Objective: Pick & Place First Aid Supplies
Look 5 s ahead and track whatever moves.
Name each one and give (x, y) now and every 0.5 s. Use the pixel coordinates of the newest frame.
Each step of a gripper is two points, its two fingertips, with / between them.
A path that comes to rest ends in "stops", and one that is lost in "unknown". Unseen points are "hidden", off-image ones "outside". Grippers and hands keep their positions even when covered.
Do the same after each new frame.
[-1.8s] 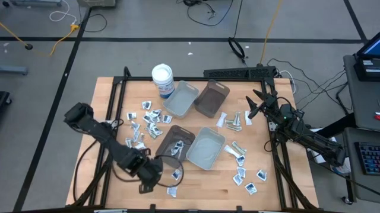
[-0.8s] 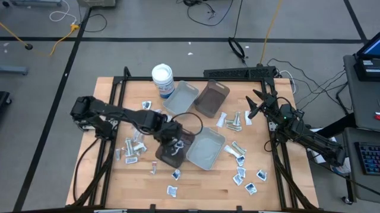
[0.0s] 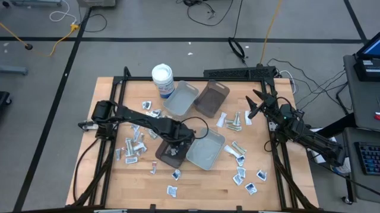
robot's left gripper: (176, 142)/(176, 142) (174, 140)/(177, 144) (172, 141)/(176, 148) (170, 147)/(173, 155) (169, 164)/(170, 173) (161, 178)/(159, 188) (166, 185)/(163, 195) (174, 190)/(172, 199) (174, 189)/(173, 195) (171, 193)/(170, 194) (167, 187)/(166, 188)

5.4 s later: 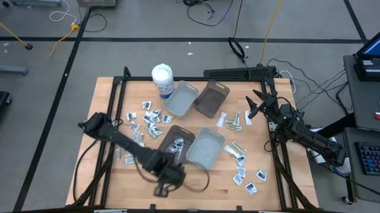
robot's left gripper: (170, 177)/(170, 177) (174, 152)/(174, 153) (175, 147)/(175, 147) (174, 147)/(174, 147) (174, 144)/(177, 153) (173, 148)/(178, 156) (166, 164)/(173, 170) (170, 173)/(178, 177) (174, 175)/(182, 178) (175, 176)/(178, 178) (176, 180)/(176, 180)

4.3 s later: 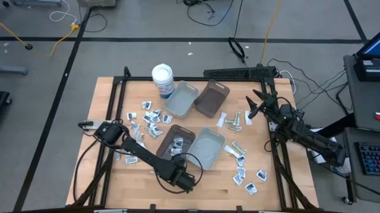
robot's left gripper: (174, 175)/(181, 178) (175, 179)/(176, 179) (173, 184)/(173, 185) (168, 177)/(168, 177) (172, 148)/(172, 148) (175, 145)/(175, 145) (175, 148)/(175, 148) (175, 146)/(174, 151) (182, 143)/(181, 151) (197, 136)/(197, 147) (201, 131)/(203, 140)

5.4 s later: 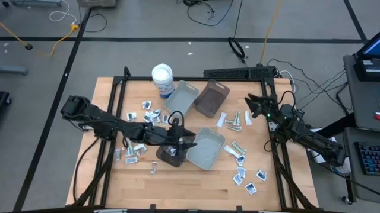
small blue-and-white packet: (240, 160) (240, 160) (240, 160) (240, 160) (240, 160) hidden hidden hidden hidden hidden (226, 161)
robot's left gripper: (196, 136)/(197, 145) (194, 142)/(194, 151) (194, 144)/(194, 153) (194, 147)/(193, 156) (194, 148)/(193, 157) (193, 149)/(192, 159) (193, 150)/(192, 159) (193, 152)/(191, 161) (193, 153)/(191, 162) (192, 159)/(189, 167) (192, 156)/(189, 165)
robot's right gripper: (244, 100)/(247, 96) (240, 110)/(240, 106) (238, 128)/(240, 124) (242, 143)/(248, 140) (245, 151)/(253, 149) (244, 159)/(253, 157) (240, 161)/(248, 159) (240, 162)/(245, 161) (241, 162)/(241, 162) (238, 161)/(238, 161) (228, 161)/(228, 161)

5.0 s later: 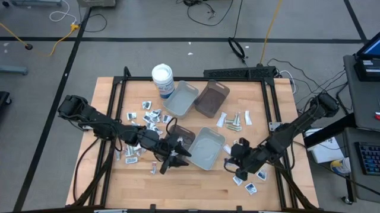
small blue-and-white packet: (226, 161) (203, 152) (192, 149) (191, 148) (189, 148) (182, 147) hidden hidden hidden (177, 138) (177, 138)
robot's left gripper: (192, 156)/(189, 165) (192, 151)/(191, 160) (189, 148)/(190, 156) (190, 144)/(191, 150) (190, 149)/(190, 150) (179, 148)/(179, 148) (176, 144)/(176, 144) (176, 146)/(177, 147) (181, 145)/(183, 152) (185, 151)/(185, 158) (178, 147)/(178, 153)
robot's right gripper: (228, 161)/(228, 161) (201, 153)/(201, 153) (193, 150)/(193, 150) (192, 149)/(192, 149) (191, 149)/(192, 148) (194, 161)/(193, 155) (195, 163)/(195, 157) (195, 163)/(195, 157) (196, 163)/(195, 157) (206, 168)/(207, 160) (240, 168)/(242, 161)

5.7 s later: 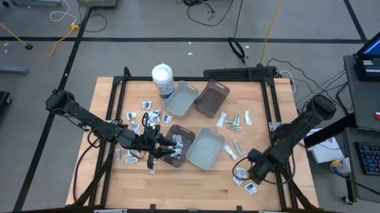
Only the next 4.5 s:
small blue-and-white packet: hidden hidden hidden (240, 174) (219, 166) (199, 157) (181, 151) (172, 156) stops
robot's left gripper: (177, 145)/(176, 152) (177, 145)/(176, 152) (177, 146)/(176, 152) (177, 146)/(176, 153) (177, 146)/(176, 153) (177, 145)/(176, 152) (176, 145)/(176, 152) (176, 151)/(174, 158) (175, 153)/(173, 159) (176, 154)/(175, 161)
robot's right gripper: (260, 173)/(265, 167) (258, 175)/(262, 170) (262, 175)/(262, 174) (242, 167)/(242, 167) (223, 162)/(223, 162) (201, 148)/(201, 148) (179, 150)/(179, 150) (173, 155)/(173, 155) stops

